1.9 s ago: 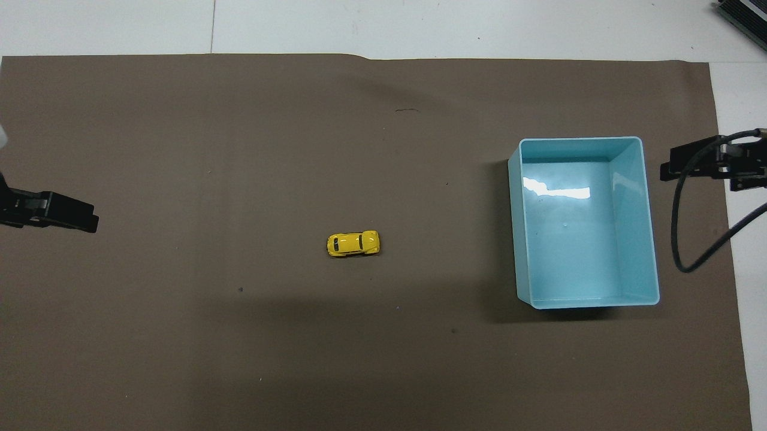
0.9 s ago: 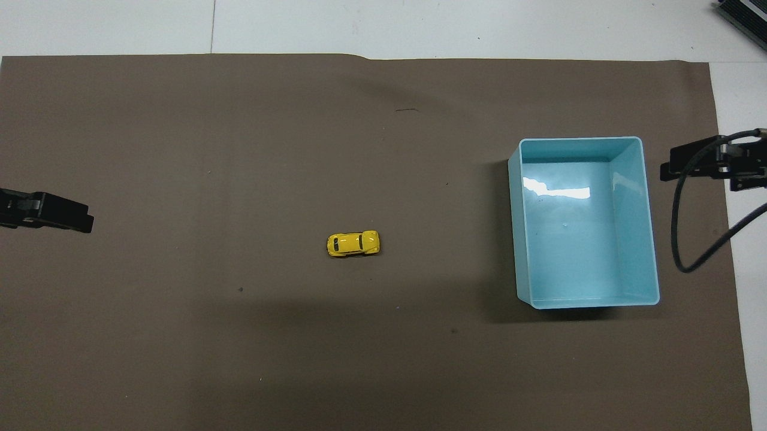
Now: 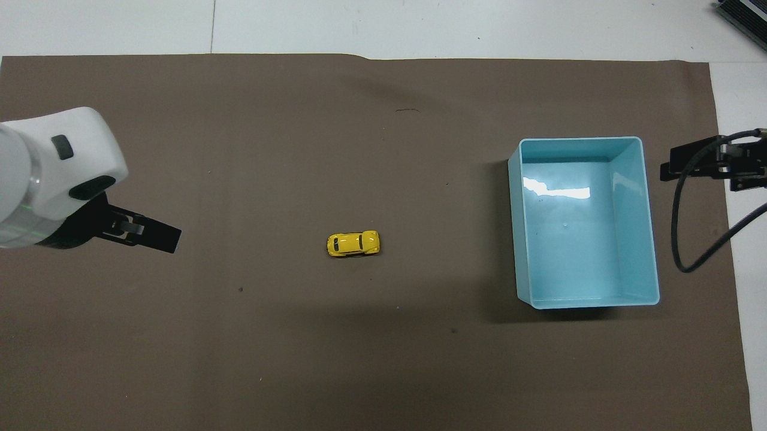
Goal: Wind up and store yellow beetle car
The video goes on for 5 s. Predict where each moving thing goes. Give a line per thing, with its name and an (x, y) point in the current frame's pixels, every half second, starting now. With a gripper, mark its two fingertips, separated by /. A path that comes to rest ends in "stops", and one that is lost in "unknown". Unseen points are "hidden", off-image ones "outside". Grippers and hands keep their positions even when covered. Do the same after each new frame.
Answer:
yellow beetle toy car: (354, 244) (354, 244) (354, 244) (354, 244) (354, 244) (354, 244) hidden hidden hidden hidden (280, 233)
robot's left gripper: (210, 256)/(148, 228) (224, 265)/(194, 207) (265, 257)/(256, 198) (315, 257)/(309, 207) (341, 262)/(334, 217) (349, 264)/(342, 223) (352, 256)/(348, 234) (348, 254)/(345, 235) (327, 251)/(325, 232) (300, 246)/(298, 228) (273, 241)/(272, 222)

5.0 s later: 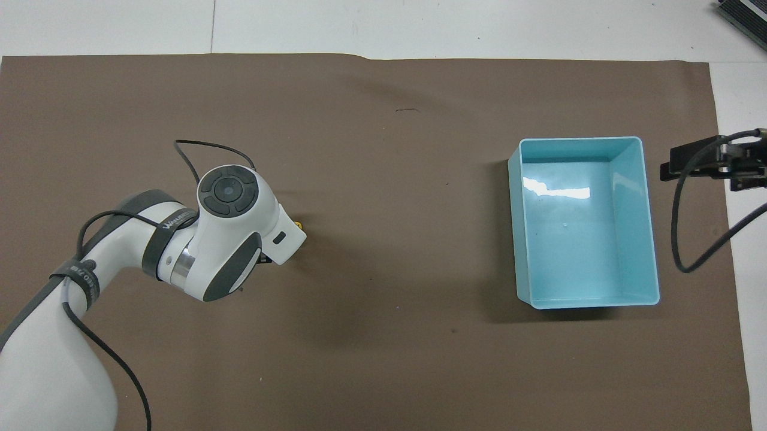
yellow beetle toy car: (278, 232) (277, 231) (411, 229) (474, 227) (486, 226) stops
robot's left gripper: (271, 241)/(270, 222) (245, 243)/(243, 208) (230, 231)/(219, 186) (210, 200)/(173, 163) (173, 179)/(119, 164) (139, 186)/(75, 180) (100, 189)/(30, 186) stops
robot's right gripper: (733, 182)/(667, 173) (733, 182)/(667, 173) (733, 182)/(667, 173) (733, 182)/(667, 173) (733, 182)/(667, 173) (733, 182)/(667, 173) (725, 181)/(659, 173) (691, 182)/(628, 197) (647, 167)/(612, 222) (562, 164)/(554, 225) (506, 180)/(506, 232)

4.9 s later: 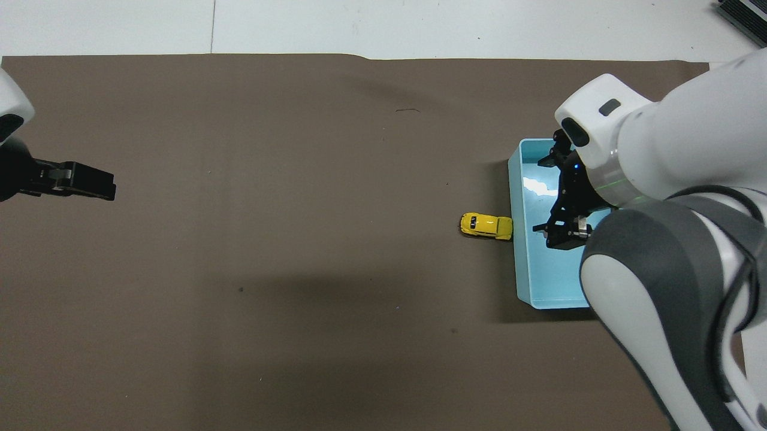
yellow beetle toy car: (487, 226) (487, 226) (487, 226) (487, 226) (487, 226) (485, 226) (483, 223) (476, 212) (505, 205) (565, 212) (584, 227)
robot's left gripper: (104, 190)/(34, 188) (110, 200)/(40, 196) (108, 200)/(38, 197) (94, 200)/(24, 198) stops
robot's right gripper: (517, 173)/(517, 227) (491, 205)/(494, 252) (490, 223)/(494, 267) (498, 218)/(500, 260) (495, 211)/(494, 251) (489, 218)/(488, 239) (480, 205)/(479, 225) (463, 193)/(460, 214) (506, 193)/(503, 215) (575, 200)/(574, 222) (589, 217)/(588, 239)

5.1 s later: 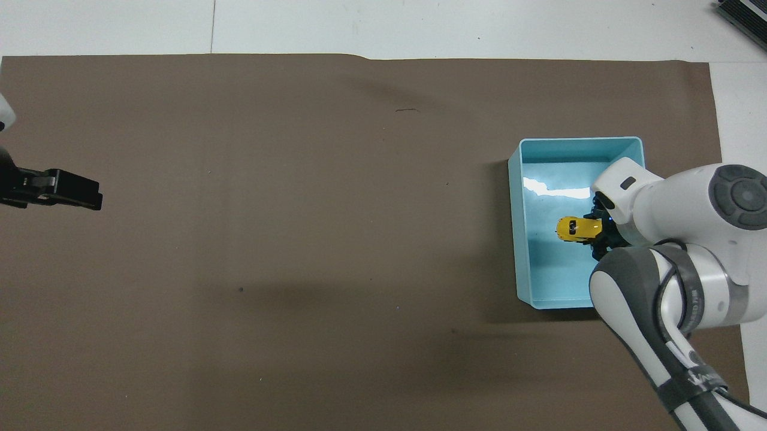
yellow beetle toy car: (586, 230) (574, 233) (565, 239) (561, 244) stops
robot's right gripper: (589, 218)/(589, 240) (568, 223)/(570, 244) (565, 231)/(566, 251) (567, 221)/(570, 261) (593, 197)/(594, 243) (618, 185)/(600, 233) (621, 209)/(573, 238) (642, 224)/(581, 234) (650, 211)/(588, 219) (669, 187)/(606, 194) (673, 185)/(608, 190)

